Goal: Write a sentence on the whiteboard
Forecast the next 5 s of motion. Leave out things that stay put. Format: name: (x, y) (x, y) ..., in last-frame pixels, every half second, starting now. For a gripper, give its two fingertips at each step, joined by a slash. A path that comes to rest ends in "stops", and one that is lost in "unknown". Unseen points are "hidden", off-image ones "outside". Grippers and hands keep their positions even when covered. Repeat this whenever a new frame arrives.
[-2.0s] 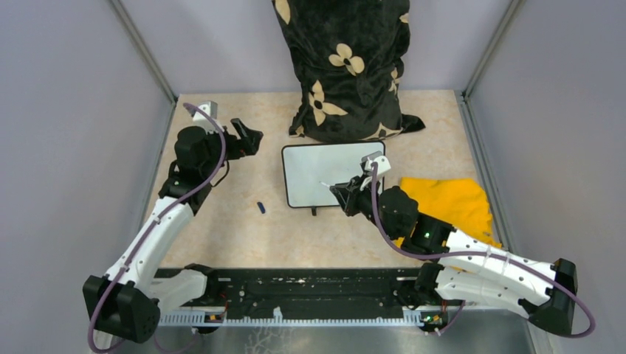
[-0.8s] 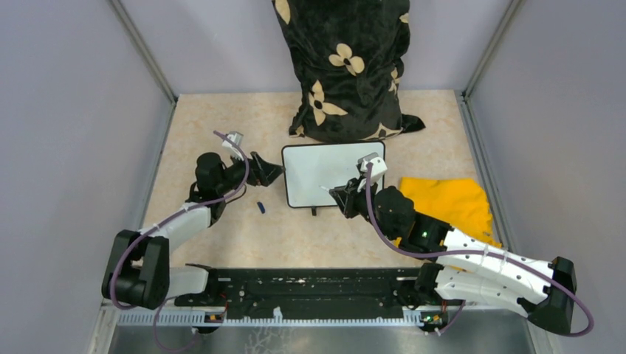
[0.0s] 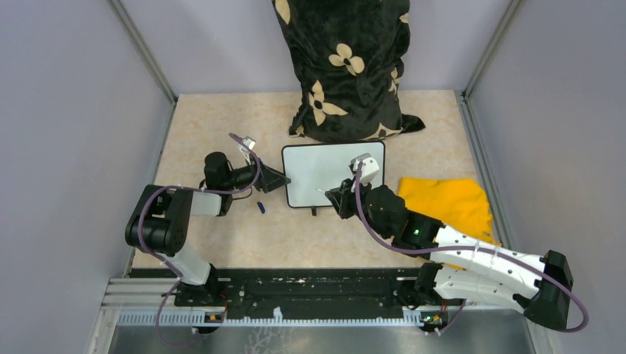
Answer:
white marker pen: (328, 195) (321, 194) (317, 188) (316, 179) (312, 177) (312, 177) (314, 177) (313, 176) (311, 175) (309, 172) (308, 169)
robot's left gripper: (284, 175)/(290, 179) (290, 181)/(293, 185) (294, 185)/(295, 188) stops
robot's right gripper: (328, 191)/(330, 190) (319, 192)/(322, 191) (316, 186)/(318, 185) (312, 175)/(315, 174) (310, 173)/(312, 172) (309, 174)/(311, 173) (310, 173)/(313, 172) (309, 172)/(312, 172) (307, 173)/(310, 173) (304, 166)/(307, 165) (306, 163)/(309, 162)

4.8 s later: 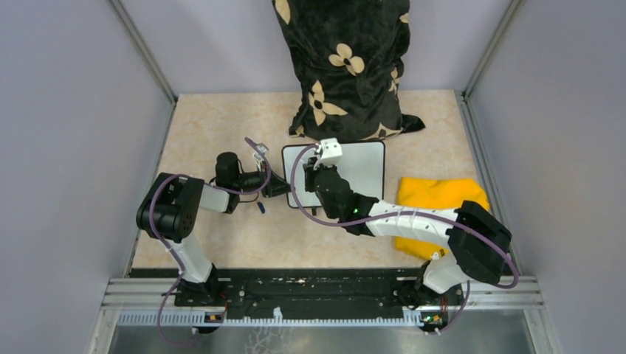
robot's right gripper: (306, 164)/(308, 163) (306, 163)/(309, 162) (311, 170)/(313, 170) (312, 167)/(315, 167) (316, 164)/(319, 164) (314, 167)/(316, 167) (307, 177)/(309, 177) (309, 177)/(311, 176) (318, 167)/(320, 167) stops

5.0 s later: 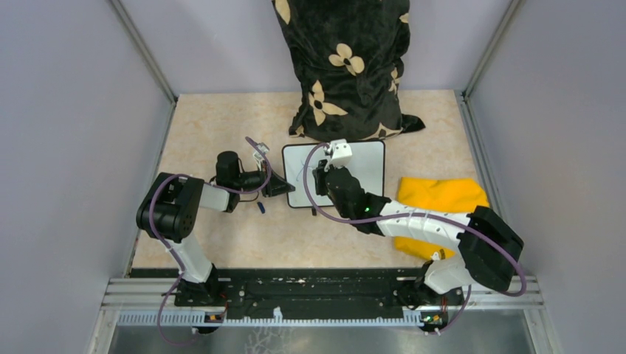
white marker pen: (318, 173) (321, 177) (323, 176) (322, 173) (318, 171) (322, 171) (327, 170) (326, 170) (326, 172) (329, 177) (331, 178)
robot's right gripper: (315, 170)/(318, 170) (319, 174)/(321, 174) (322, 173)/(324, 173) (321, 169)/(323, 168) (315, 169)/(318, 168) (318, 169)/(320, 169) (324, 163)/(327, 163) (323, 167)/(326, 167) (325, 170)/(327, 169) (327, 176)/(329, 175) (332, 177)/(334, 176)

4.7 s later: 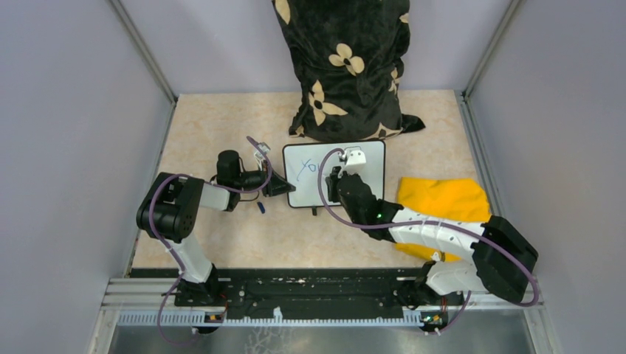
white marker pen: (330, 179) (332, 177) (334, 175) (334, 172) (337, 168) (344, 166) (349, 171) (346, 168) (343, 167) (341, 169) (342, 174)
robot's right gripper: (329, 177)/(331, 177) (332, 177)/(335, 176) (333, 173)/(336, 173) (332, 168)/(334, 168) (331, 167)/(333, 166) (345, 164)/(348, 164) (346, 167)/(348, 167) (344, 164)/(347, 164) (342, 164)/(344, 163) (339, 166)/(341, 165) (341, 170)/(343, 170)

